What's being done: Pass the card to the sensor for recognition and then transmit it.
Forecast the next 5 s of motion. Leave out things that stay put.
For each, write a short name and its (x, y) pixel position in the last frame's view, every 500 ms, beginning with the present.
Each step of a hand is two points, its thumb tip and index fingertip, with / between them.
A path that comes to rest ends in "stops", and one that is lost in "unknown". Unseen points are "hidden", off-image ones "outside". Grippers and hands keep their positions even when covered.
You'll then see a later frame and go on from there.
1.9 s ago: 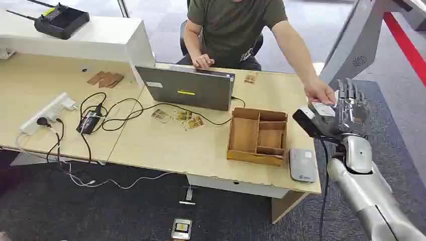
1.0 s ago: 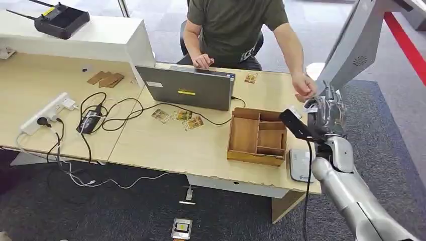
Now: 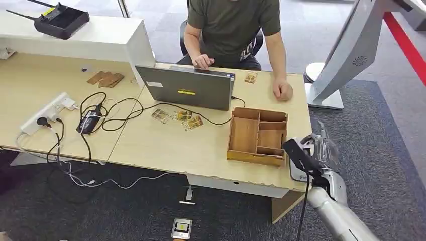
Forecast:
white card: (308, 148) (298, 159) (299, 156) (304, 138) (291, 110) (287, 97) (284, 91) (275, 66) (271, 73) (267, 79) (265, 81)
five-fingered robot hand: (302, 149)/(304, 141) (294, 160)/(294, 153) (295, 157)/(295, 150) (299, 140)/(300, 132) (287, 113)/(286, 105) (286, 101)/(286, 94) (284, 102)/(288, 92) (281, 109)/(299, 86) (277, 133)/(291, 104) (273, 157)/(283, 122) (269, 168)/(278, 131)
human hand on the right: (276, 95)/(280, 99) (275, 92)/(280, 97) (275, 92)/(280, 97) (275, 93)/(280, 97) (275, 93)/(280, 97) (267, 80)/(278, 90) (273, 82)/(281, 88) (268, 64)/(272, 67) (261, 67)/(266, 74) (254, 70)/(260, 80) (250, 72)/(256, 83)

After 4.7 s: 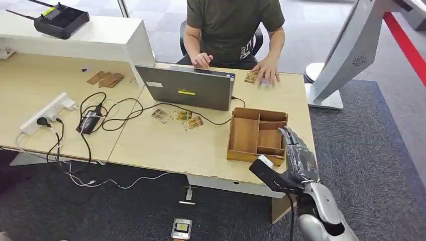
yellow printed card: hidden hidden hidden hidden hidden hidden hidden hidden (268, 154) (276, 144) (279, 126)
five-fingered robot hand: (272, 167)/(280, 129) (267, 169)/(276, 132) (262, 170)/(273, 135) (257, 172)/(269, 138) (256, 171)/(265, 137) (258, 169)/(264, 134) (261, 167)/(266, 132) (266, 165)/(270, 136) (269, 160)/(271, 146) (274, 150)/(278, 139) (277, 131)/(280, 119)
human hand on the right: (252, 71)/(258, 83) (248, 73)/(255, 83) (245, 74)/(252, 84) stops

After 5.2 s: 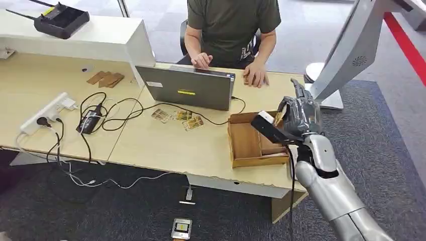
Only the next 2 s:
yellow printed card: (279, 118) (272, 105) (271, 95) (271, 87) hidden
five-fingered robot hand: (278, 122)/(280, 109) (272, 112)/(272, 99) (274, 111)/(280, 90) (291, 117)/(309, 93) (353, 143)/(402, 132)
human hand on the right: (244, 75)/(250, 85) (251, 72)/(259, 86) (257, 76)/(263, 87) (264, 75)/(267, 83) (270, 61)/(274, 65)

